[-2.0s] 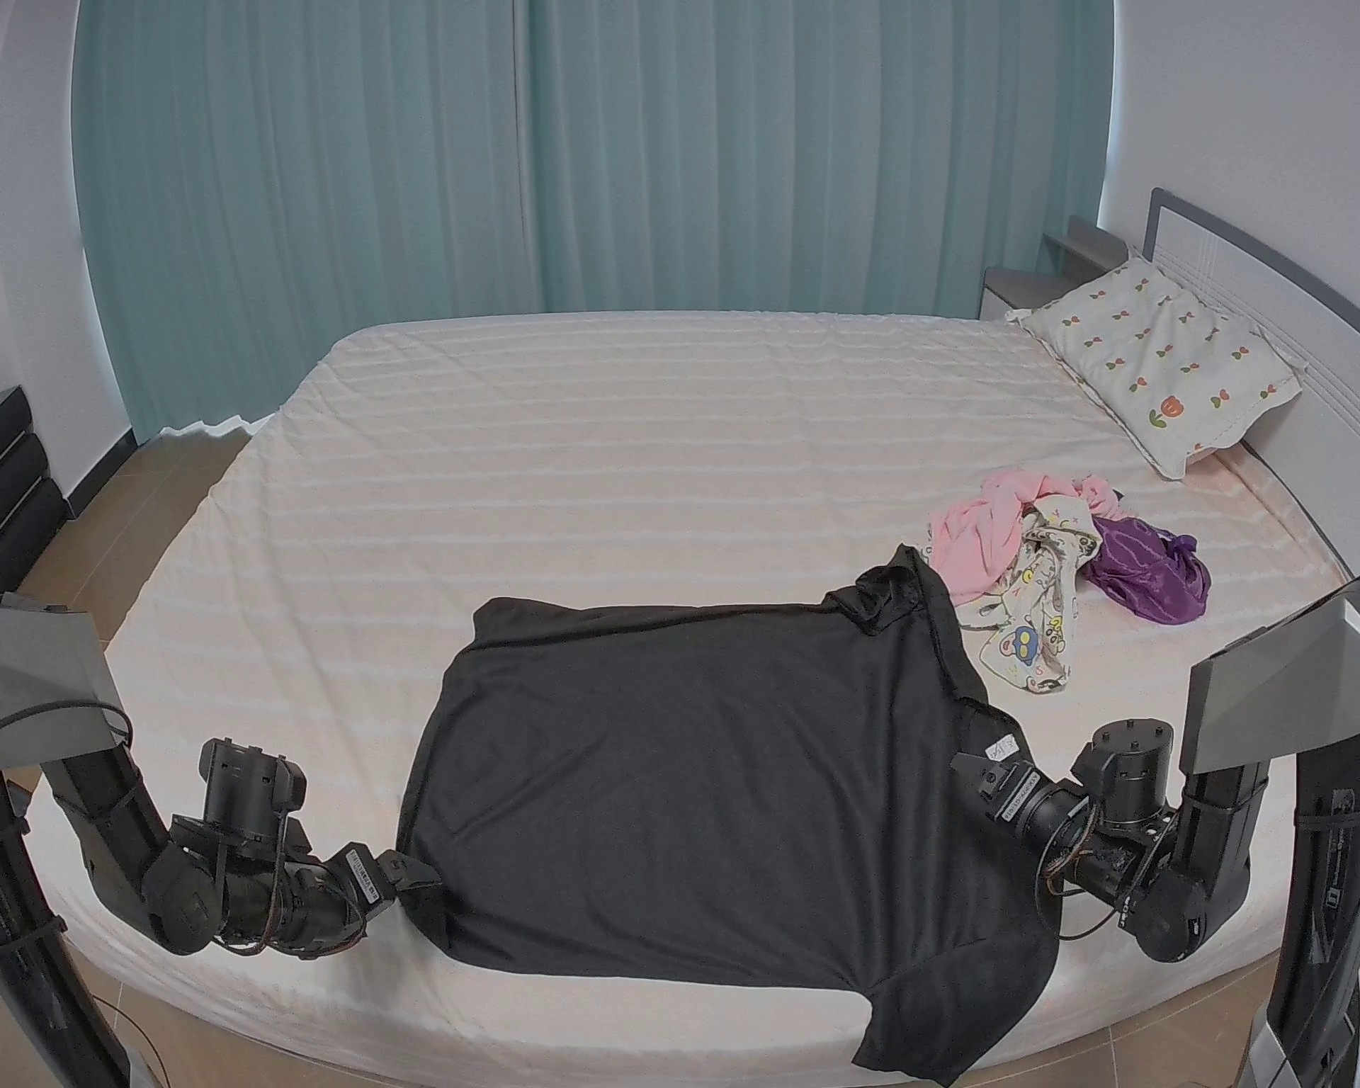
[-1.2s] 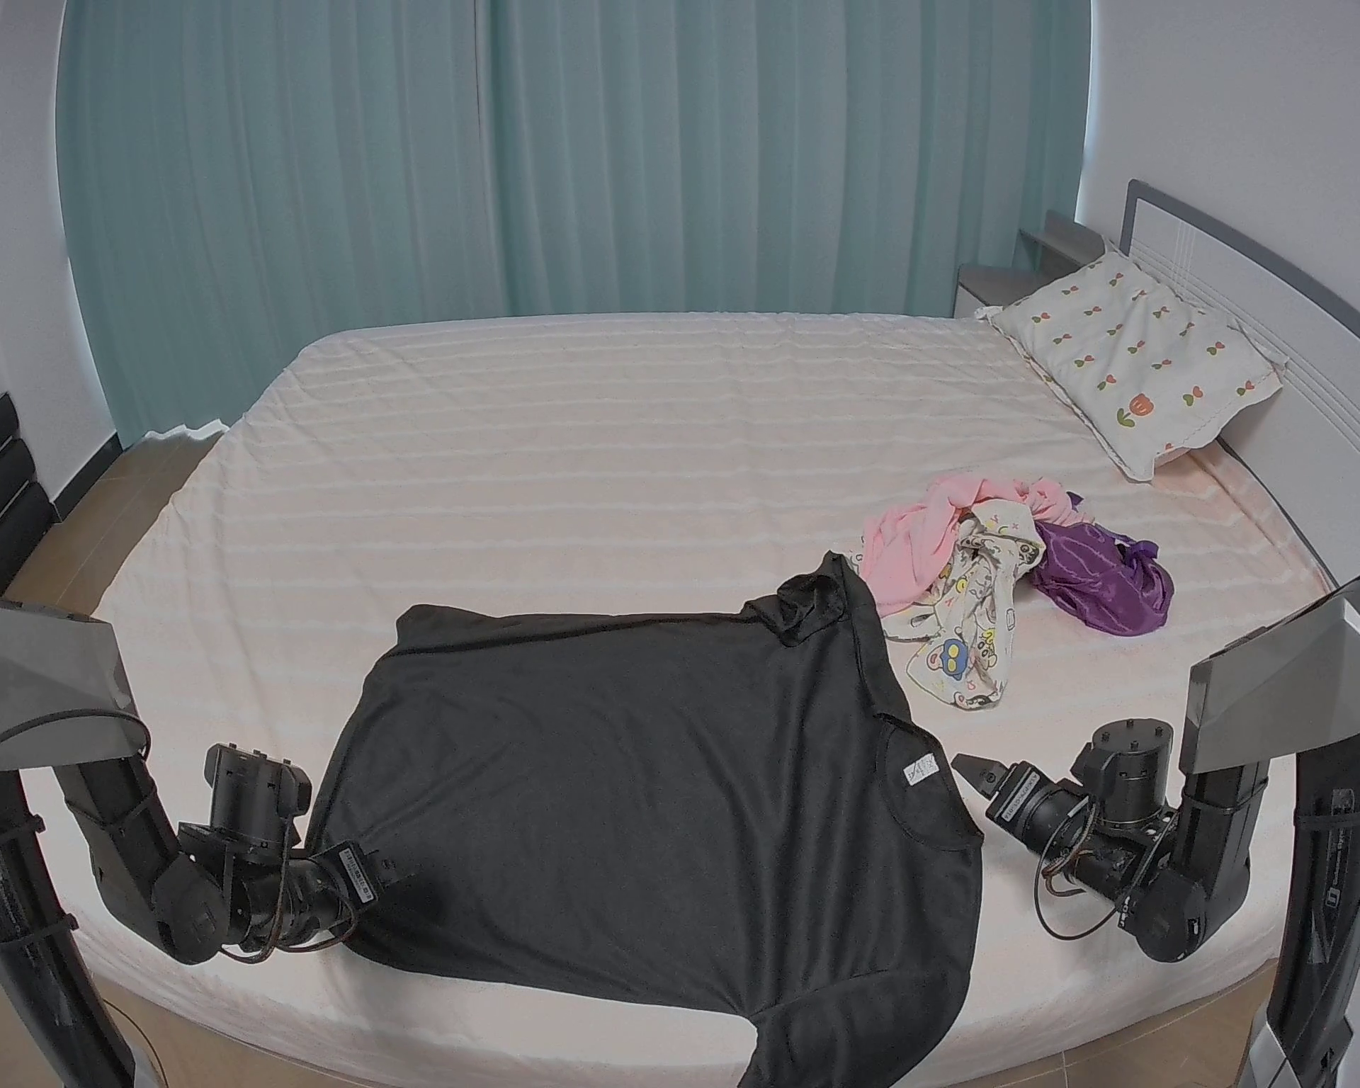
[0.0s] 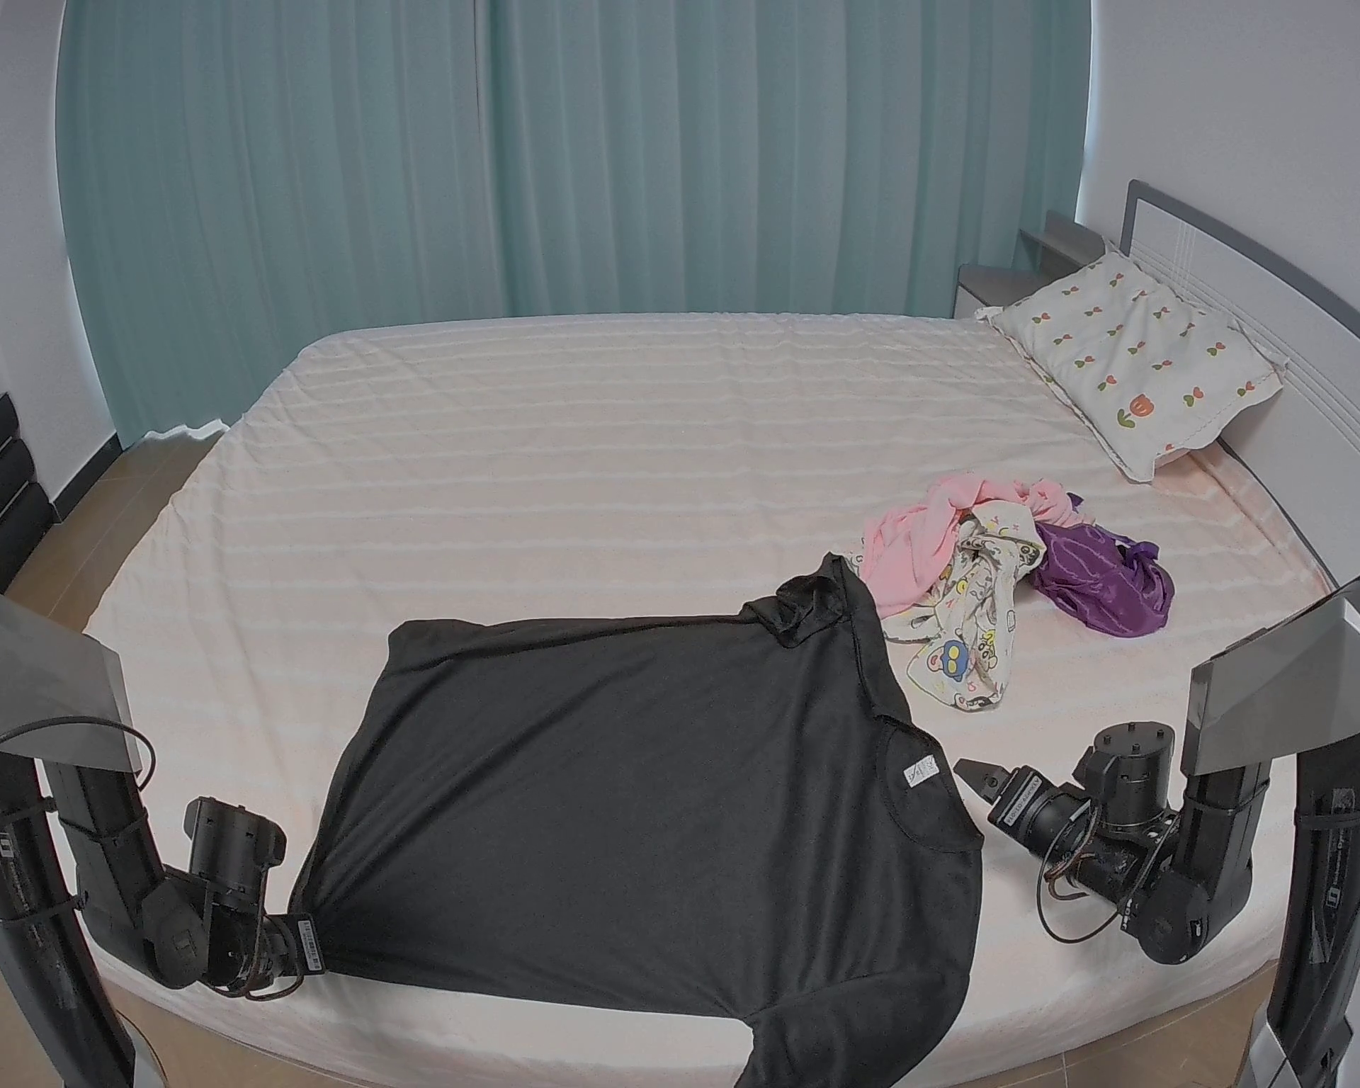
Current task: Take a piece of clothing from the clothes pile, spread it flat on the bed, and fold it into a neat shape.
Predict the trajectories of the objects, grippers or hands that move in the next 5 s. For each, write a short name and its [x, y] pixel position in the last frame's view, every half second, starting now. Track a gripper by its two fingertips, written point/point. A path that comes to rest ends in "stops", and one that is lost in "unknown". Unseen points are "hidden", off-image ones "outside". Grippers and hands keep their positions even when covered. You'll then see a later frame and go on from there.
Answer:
black T-shirt: [659, 816] [652, 822] [652, 822] [652, 829] [652, 832] [652, 834] [663, 835] [691, 835] [712, 852] [713, 890] [712, 899]
robot's left gripper: [281, 945]/[287, 944] [267, 956]/[273, 956] [270, 961]/[276, 961] [270, 978]/[276, 978] [259, 990]/[284, 993] [234, 964]/[326, 969] [251, 918]/[342, 916] [241, 909]/[330, 905] [246, 883]/[330, 865] [277, 882]/[354, 845] [325, 904]/[382, 838]
robot's right gripper: [962, 763]/[1021, 809] [940, 810]/[1000, 850] [933, 899]/[972, 912] [980, 929]/[984, 929] [988, 932]/[999, 932] [968, 887]/[1042, 897] [977, 863]/[1049, 875] [983, 848]/[1053, 863] [980, 782]/[1043, 811] [906, 673]/[958, 727] [830, 642]/[882, 703]

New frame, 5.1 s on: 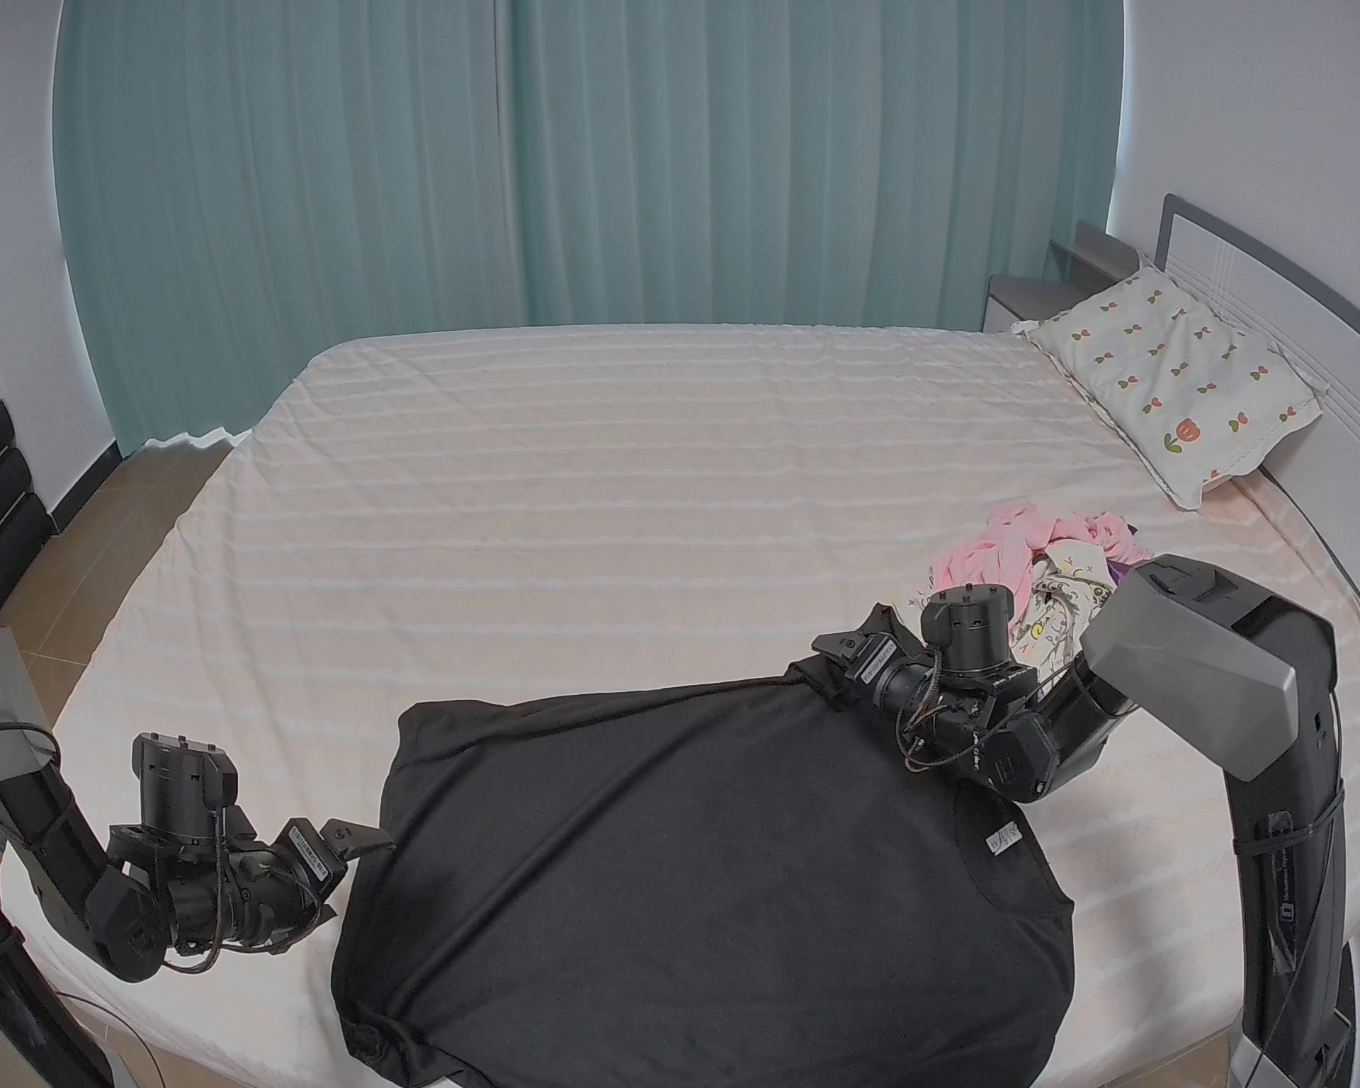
black T-shirt: [712, 899] [712, 897] [712, 893] [712, 892] [713, 849] [715, 794] [716, 761] stops
robot's left gripper: [331, 909]/[386, 841] [334, 919]/[387, 851] [327, 932]/[379, 863] [327, 938]/[377, 869] [329, 951]/[380, 883] [325, 956]/[384, 896] [370, 925]/[430, 865] [366, 918]/[370, 915] [327, 940]/[331, 937] [342, 945]/[346, 943] [345, 945]/[349, 942]
robot's right gripper: [822, 642]/[874, 703] [819, 616]/[869, 675] [861, 517]/[892, 578] [882, 564]/[921, 621] [943, 657]/[989, 716] [996, 774]/[1037, 839] [980, 793]/[1025, 856] [980, 794]/[1025, 857] [980, 806]/[1028, 866] [986, 832]/[1038, 884] [969, 809]/[1021, 858]

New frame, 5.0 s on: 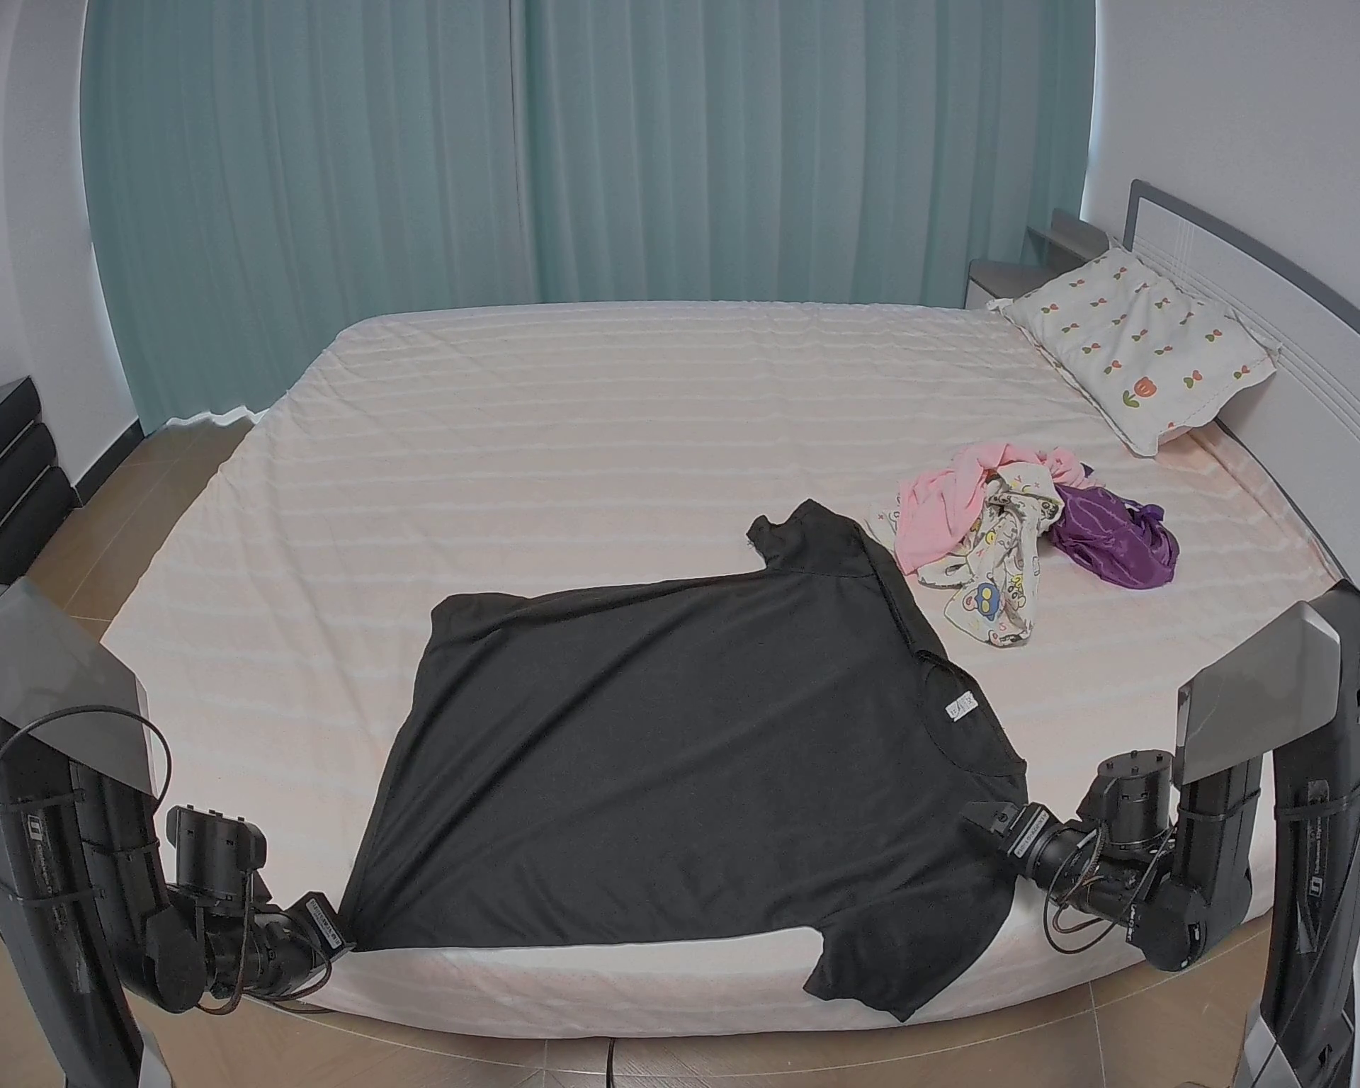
black T-shirt: [708, 765] [706, 763] [691, 746] [688, 746] [688, 746] [688, 746] [688, 746] [688, 746] [686, 768] [683, 790] [679, 808]
robot's left gripper: [345, 945]/[349, 942] [345, 945]/[349, 942] [345, 945]/[349, 942] [346, 945]/[350, 942] [346, 945]/[350, 942] [346, 946]/[350, 943] [346, 946]/[350, 943] [345, 941]/[348, 938] [328, 945]/[332, 943] [304, 974]/[309, 973] [299, 1000]/[304, 999]
robot's right gripper: [969, 809]/[1021, 858] [999, 802]/[1003, 806] [988, 710]/[991, 713] [976, 693]/[1026, 739] [931, 850]/[991, 887] [906, 908]/[972, 935] [931, 948]/[949, 954] [972, 919]/[975, 921] [1011, 951]/[1016, 951] [1044, 986]/[1048, 986] [1063, 992]/[1067, 991]

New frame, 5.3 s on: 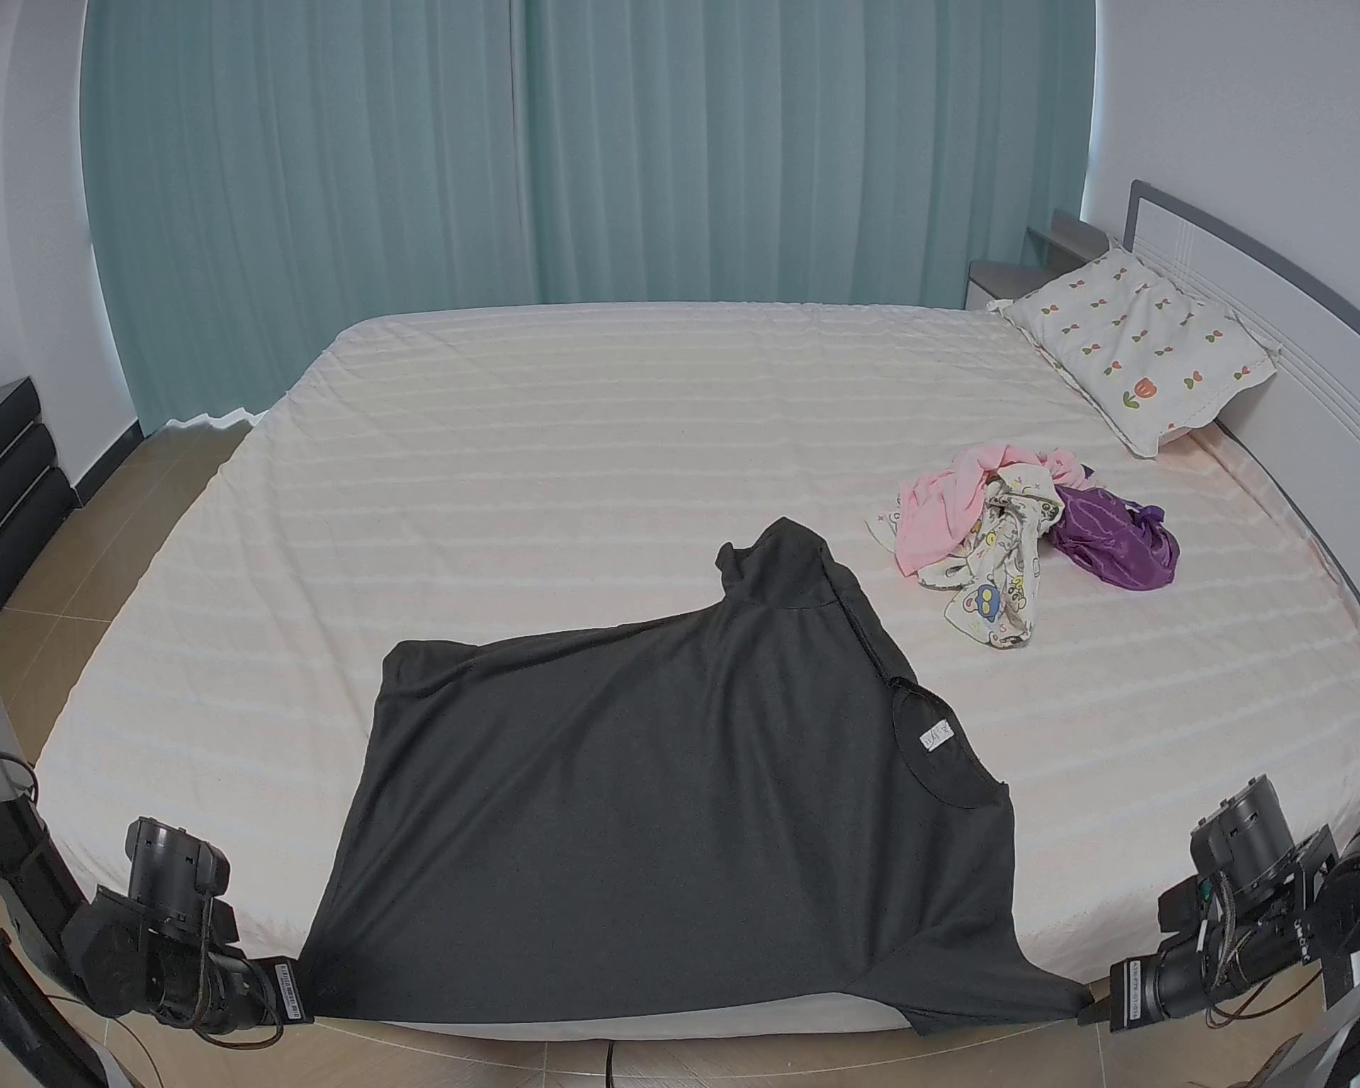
black T-shirt: [676, 818] [677, 793] [678, 773] [678, 764] stops
robot's left gripper: [294, 1002]/[300, 1002] [288, 939]/[293, 938] [287, 850]/[292, 847] [303, 802]/[308, 799] [326, 776]/[331, 773] [342, 776]/[347, 773] [357, 771]/[361, 768] [322, 791]/[389, 741] [332, 825]/[383, 753] [337, 838]/[386, 765] [340, 842]/[389, 769]
robot's right gripper: [1081, 1016]/[1085, 1015] [1074, 920]/[1078, 920] [1047, 795]/[1051, 796] [1009, 706]/[1014, 708] [1000, 694]/[1005, 696] [981, 680]/[985, 682] [960, 684]/[964, 686] [921, 664]/[987, 711] [892, 675]/[952, 734] [857, 692]/[911, 747] [876, 733]/[879, 736]

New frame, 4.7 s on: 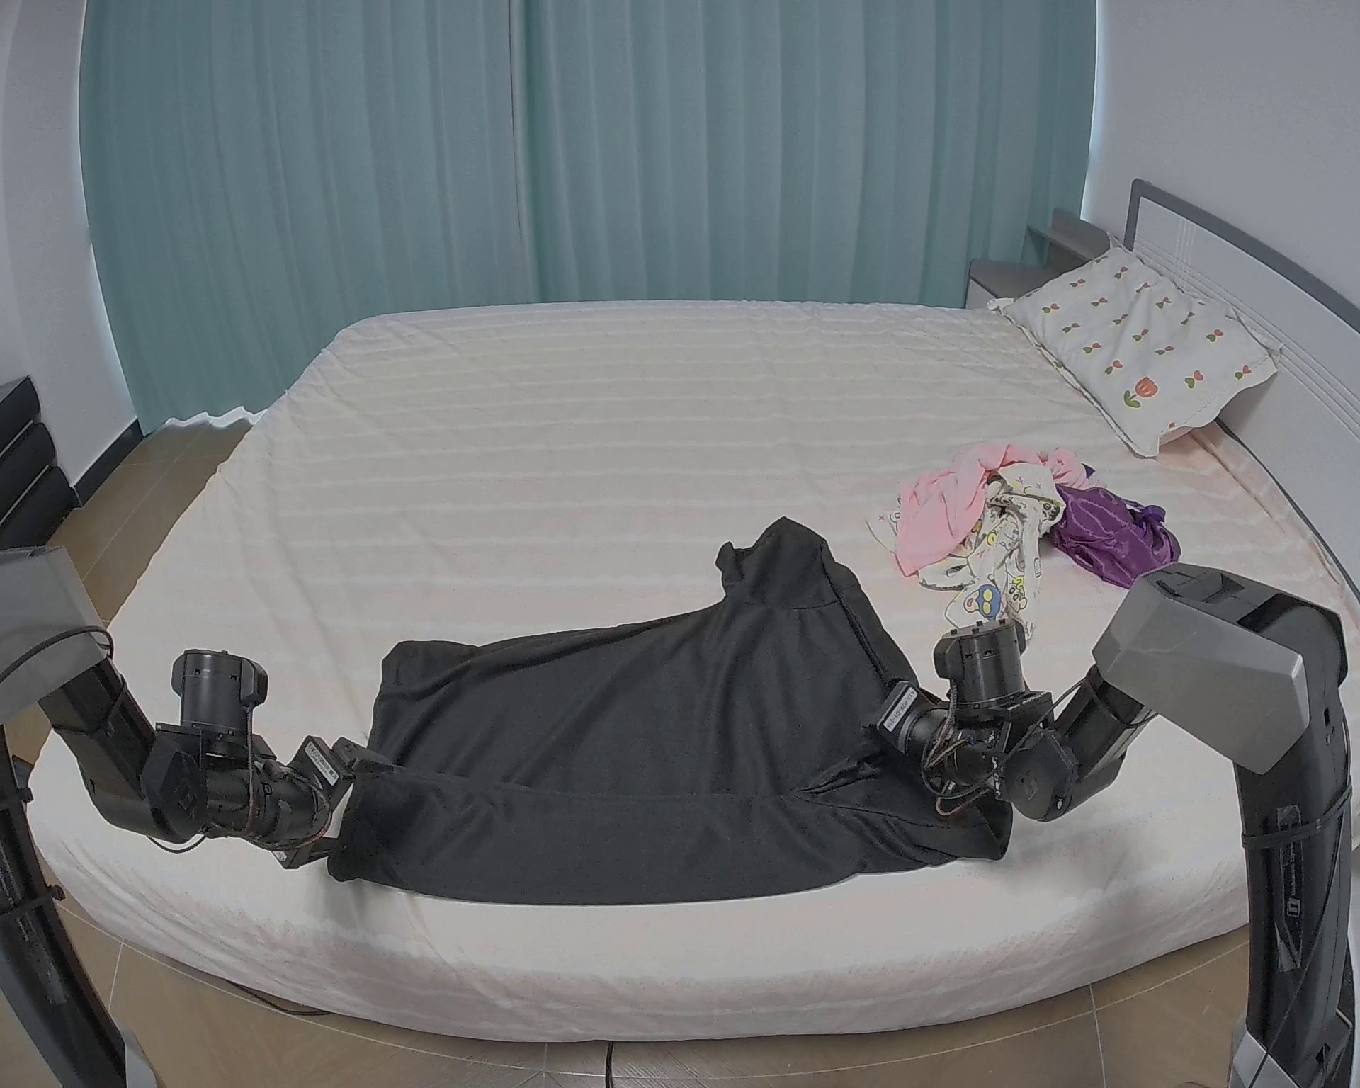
robot's right gripper: [868, 720]/[885, 737] [881, 728]/[884, 732] [894, 751]/[898, 753] [905, 813]/[914, 815] [877, 786]/[969, 811] [856, 770]/[947, 790] [885, 792]/[979, 800] [971, 850]/[1069, 839] [922, 788]/[1018, 796] [877, 768]/[941, 783] [953, 813]/[958, 814]

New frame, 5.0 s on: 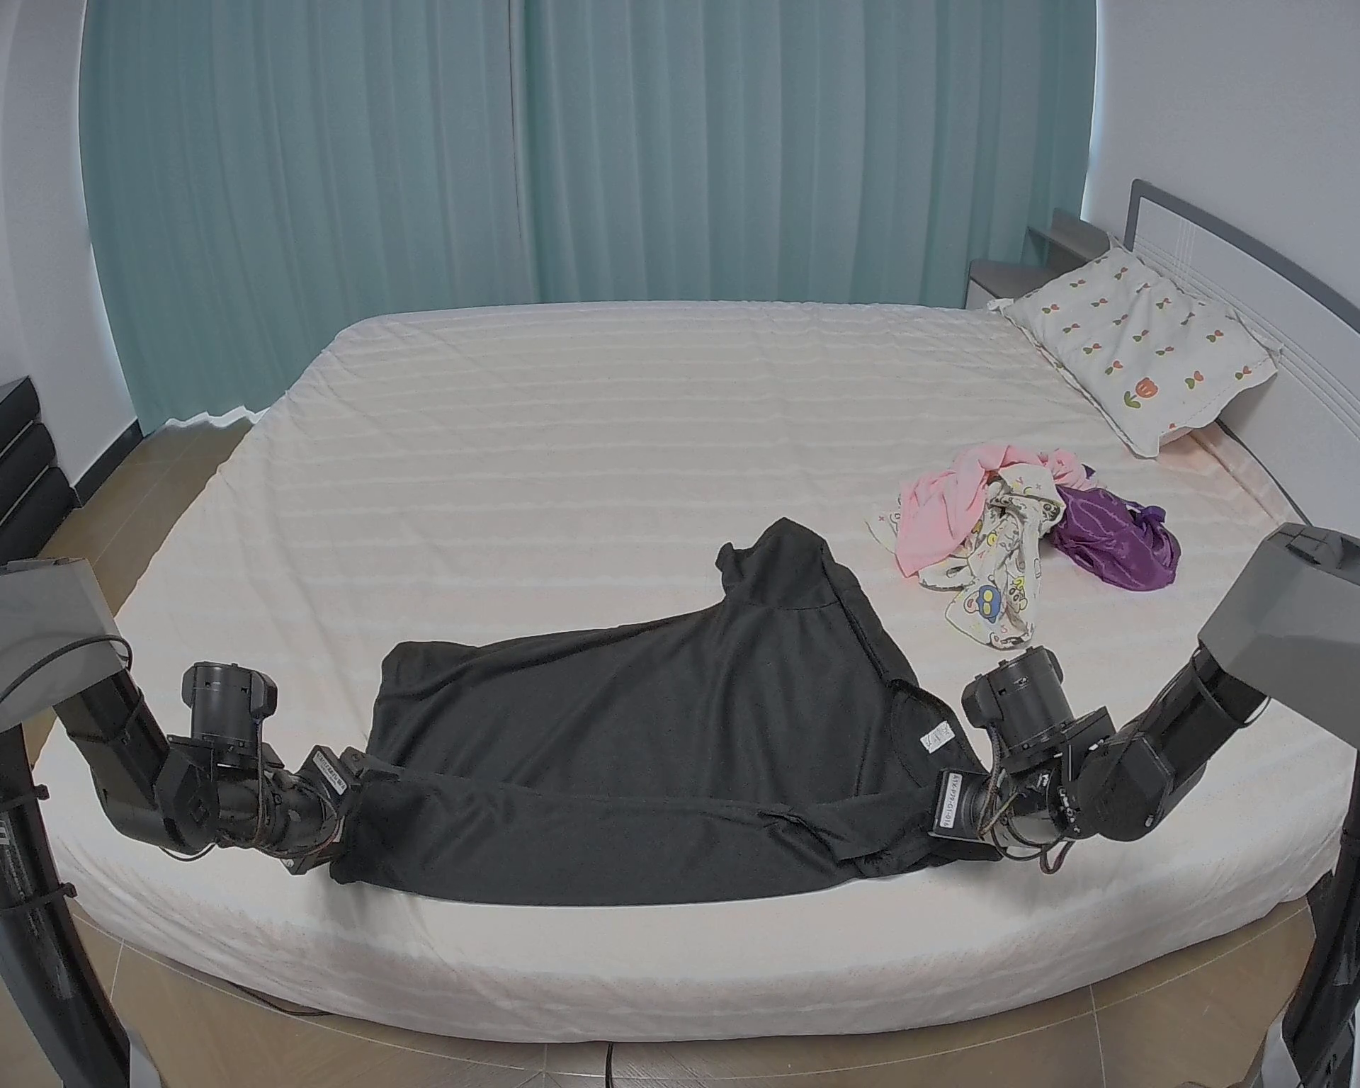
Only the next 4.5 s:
robot's left gripper: [343, 847]/[393, 776] [343, 847]/[392, 776] [343, 847]/[392, 776] [343, 847]/[392, 776] [343, 847]/[392, 776] [343, 847]/[392, 776] [343, 847]/[392, 775] [344, 846]/[388, 770] [331, 831]/[373, 753] [324, 831]/[375, 762]
robot's right gripper: [953, 813]/[958, 814] [959, 858]/[1005, 857] [933, 787]/[1019, 813] [925, 759]/[1000, 804] [910, 765]/[949, 793] [943, 749]/[947, 752] [945, 746]/[953, 753] [957, 690]/[1014, 750] [966, 711]/[1016, 781] [968, 749]/[1020, 813]

